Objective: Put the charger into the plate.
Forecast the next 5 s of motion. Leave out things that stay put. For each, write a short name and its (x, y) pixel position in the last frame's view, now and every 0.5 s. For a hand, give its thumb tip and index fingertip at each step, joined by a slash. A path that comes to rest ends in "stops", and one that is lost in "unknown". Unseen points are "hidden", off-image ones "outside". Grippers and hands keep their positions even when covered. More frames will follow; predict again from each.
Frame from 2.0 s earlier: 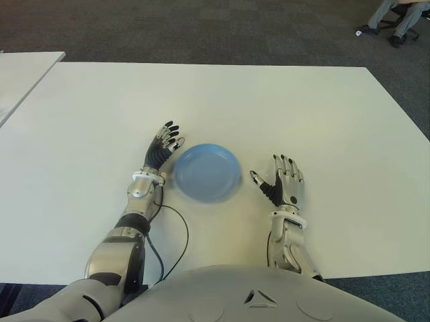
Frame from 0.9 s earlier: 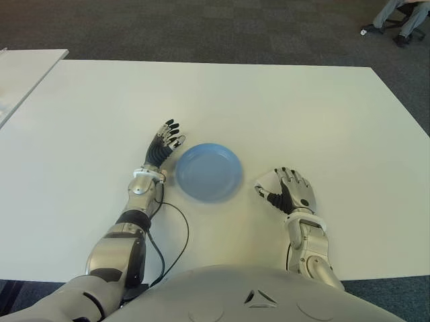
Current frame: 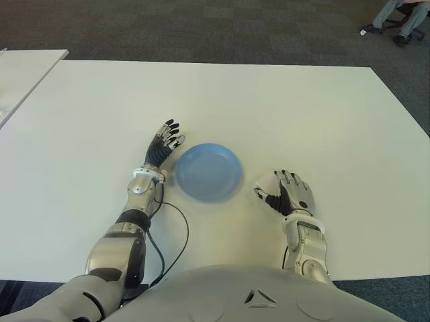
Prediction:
white charger: (267, 183) (267, 183) (265, 185) (266, 186) (266, 185) (266, 185) (266, 184) (266, 168) (264, 153) (252, 143) (232, 142)
right robot hand: (255, 188)/(275, 172) (254, 191)/(274, 172) (253, 194)/(273, 173) (253, 195)/(277, 178) (252, 194)/(277, 177) (252, 194)/(277, 176) (252, 194)/(277, 176) (250, 178)/(276, 159) (247, 163)/(274, 142) (236, 154)/(262, 132) (219, 154)/(241, 131)

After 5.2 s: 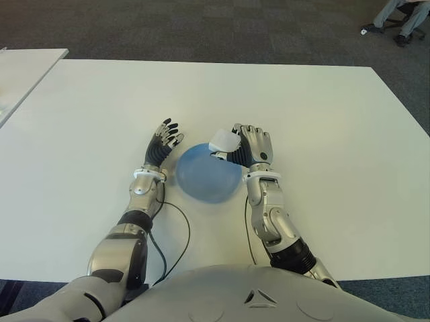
white charger: (224, 142) (217, 150) (212, 160) (214, 180) stops
left robot hand: (182, 135)/(170, 119) (184, 135)/(171, 119) (184, 135)/(172, 119) (185, 136)/(173, 120) (185, 136)/(174, 120) (185, 137)/(175, 121) (185, 136)/(175, 121) (184, 136)/(174, 120) (182, 135)/(172, 120) (178, 133)/(166, 119) (173, 131)/(159, 118)
right robot hand: (212, 154)/(233, 130) (205, 162)/(225, 138) (200, 168)/(218, 143) (195, 166)/(210, 135) (201, 155)/(216, 123) (207, 144)/(222, 112) (218, 141)/(234, 113) (231, 139)/(247, 116) (240, 137)/(257, 118) (240, 135)/(253, 118) (239, 134)/(249, 119)

